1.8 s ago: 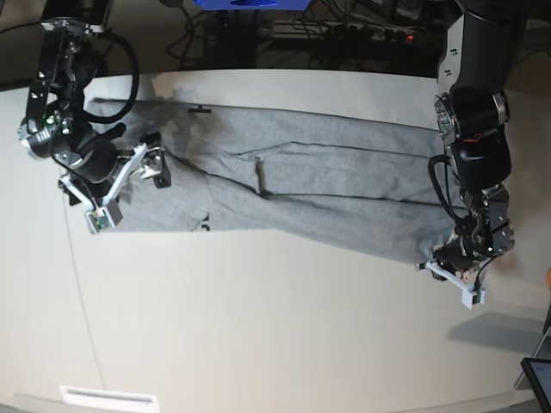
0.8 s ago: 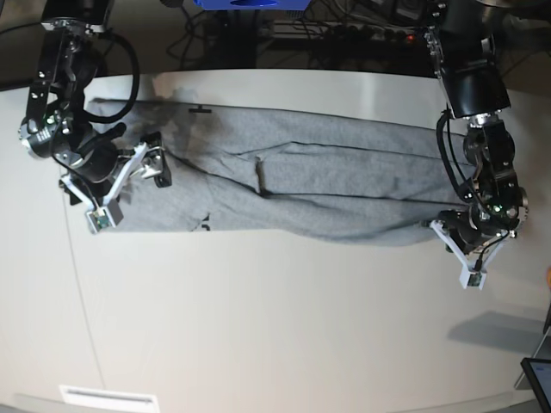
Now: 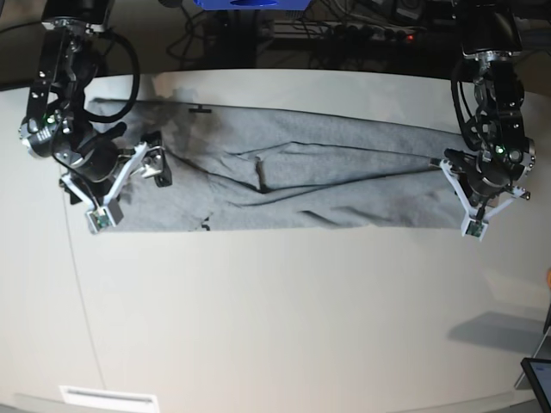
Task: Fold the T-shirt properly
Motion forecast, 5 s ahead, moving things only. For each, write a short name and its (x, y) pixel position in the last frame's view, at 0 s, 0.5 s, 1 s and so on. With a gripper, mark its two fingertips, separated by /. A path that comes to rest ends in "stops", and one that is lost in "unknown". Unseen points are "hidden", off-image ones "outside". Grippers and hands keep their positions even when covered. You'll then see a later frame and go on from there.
grey T-shirt: (274, 171) (275, 170) (277, 170) (279, 169) (279, 169) (279, 169) (278, 170) (278, 170) (275, 171) (262, 173) (249, 173)
robot's left gripper: (464, 190)/(462, 190) (463, 182)/(462, 181) (484, 174)/(473, 168) (502, 200)/(475, 187) (515, 207)/(485, 198) (483, 177)/(454, 168) (491, 172)/(462, 165) (486, 155)/(459, 149) (461, 154)/(435, 147) (461, 155)/(433, 147) (485, 165)/(456, 158)
robot's right gripper: (163, 183)/(118, 196) (168, 184)/(123, 196) (169, 184)/(123, 196) (170, 184)/(124, 196) (194, 198)/(150, 218) (210, 171)/(162, 190) (191, 164)/(145, 171) (192, 165)/(147, 171) (191, 166)/(146, 172) (165, 172)/(121, 174) (155, 169)/(111, 172)

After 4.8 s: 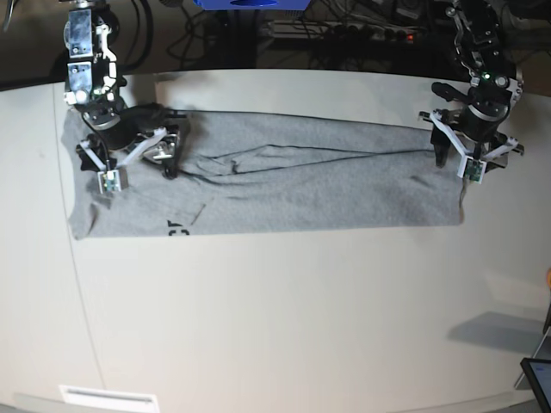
grey T-shirt: (255, 174) (245, 173) (244, 172) (244, 172) (244, 172) (244, 172) (244, 172) (244, 171) (245, 171) (243, 170) (233, 170)
robot's left gripper: (468, 168)/(439, 159) (492, 155)/(464, 151) (516, 160)/(474, 159) (508, 169)/(471, 172) (485, 187)/(452, 188) (472, 181)/(442, 186) (446, 189)/(419, 190) (434, 183)/(428, 183) (434, 179)/(431, 178) (425, 192)/(422, 190) (392, 196)/(389, 195)
robot's right gripper: (164, 171)/(120, 173) (152, 168)/(108, 171) stops

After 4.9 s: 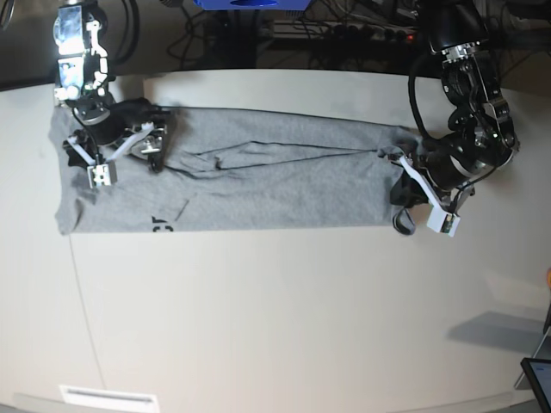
grey T-shirt: (235, 170) (224, 170) (217, 170) (212, 170) (210, 170) (210, 170) (210, 170) (210, 170) (210, 170) (210, 170) (209, 166)
robot's left gripper: (395, 196)/(392, 194) (359, 195)/(355, 194) (324, 197)/(321, 196) (299, 188)/(295, 187) (295, 183)/(292, 182) (293, 187)/(279, 183) (269, 215)/(252, 205) (333, 191)/(324, 186) (319, 155)/(319, 154) (327, 154)/(327, 154) (331, 152)/(330, 152)

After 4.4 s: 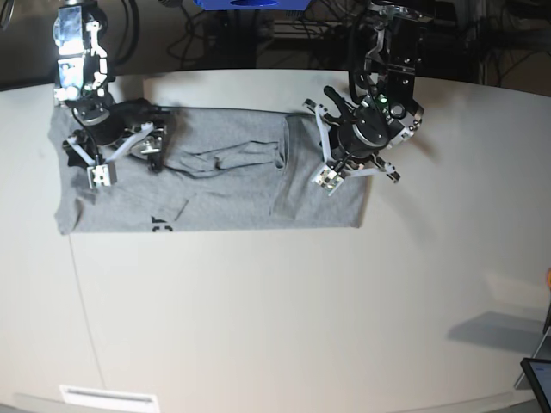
grey T-shirt: (210, 170) (209, 166) (208, 162) stops
robot's left gripper: (328, 154)/(327, 154) (328, 153)/(328, 152) (322, 178)/(322, 177) (339, 185)/(338, 185) (339, 167)/(338, 167) (342, 149)/(341, 149) (391, 159)/(390, 159) (434, 169)/(434, 169) (451, 166)/(451, 166) (416, 161)/(415, 161) (423, 161)/(423, 161)
robot's right gripper: (152, 164)/(108, 167) (152, 164)/(108, 167) (152, 162)/(108, 165) (153, 167)/(106, 172) (113, 194)/(67, 191) (78, 190)/(36, 175) (50, 149)/(13, 134) (66, 139)/(27, 134) (55, 150)/(16, 145) (59, 137)/(13, 144) (37, 150)/outside

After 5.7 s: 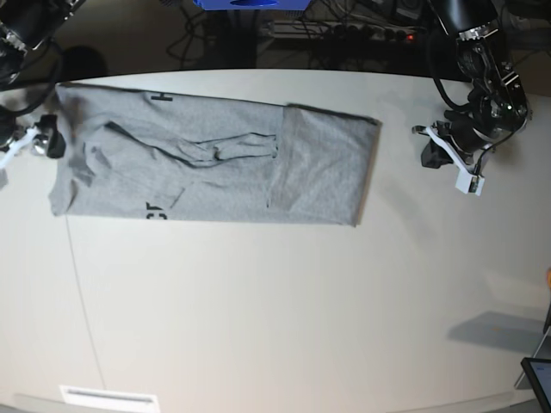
grey T-shirt: (209, 158) (209, 158) (209, 158) (210, 158) (213, 158) (220, 159) (226, 161) (232, 162) (237, 163) (248, 162) (263, 162)
robot's left gripper: (421, 159)/(421, 159) (419, 162)/(419, 162) (419, 161)/(419, 161) (386, 167)/(385, 166) (386, 167)/(386, 167) (385, 166)/(385, 166) (359, 164)/(358, 164) (348, 164)/(348, 163) (349, 165)/(349, 165) (349, 167)/(349, 167) (348, 172)/(348, 171)
robot's right gripper: (59, 152)/(21, 148) (72, 159)/(37, 156) (77, 146)/(45, 140) (105, 147)/(71, 146) (104, 142)/(84, 141) (102, 142)/(100, 142) (109, 159)/(106, 159) (113, 166)/(110, 167) (138, 165)/(136, 166) (165, 158)/(162, 159) (216, 165)/(214, 166)

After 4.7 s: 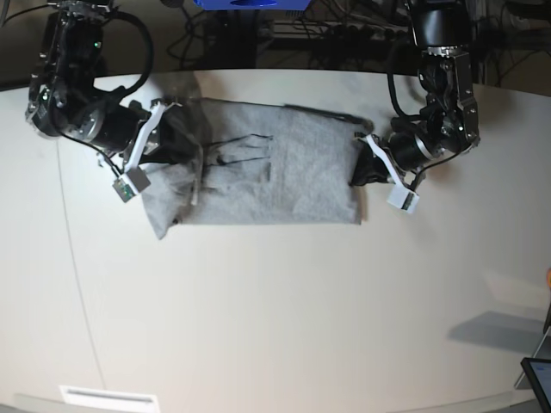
grey T-shirt: (254, 162) (269, 162) (267, 153) (266, 150) (262, 147) stops
robot's left gripper: (348, 170)/(348, 170) (344, 171)/(344, 170) (327, 167)/(326, 166) (325, 167)/(325, 166) (306, 159)/(306, 159) (311, 165)/(310, 164) (338, 170)/(337, 170) (413, 159)/(412, 158) (450, 138)/(450, 138) (444, 136)/(444, 135) (441, 135)/(441, 135)
robot's right gripper: (187, 155)/(184, 157) (234, 161)/(232, 162) (269, 152)/(267, 154) (282, 146)/(280, 147) (289, 156)/(286, 157) (292, 149)/(280, 156) (285, 157)/(256, 177) (235, 145)/(234, 146) (228, 163)/(227, 163) (231, 158)/(230, 158) (276, 154)/(275, 154)

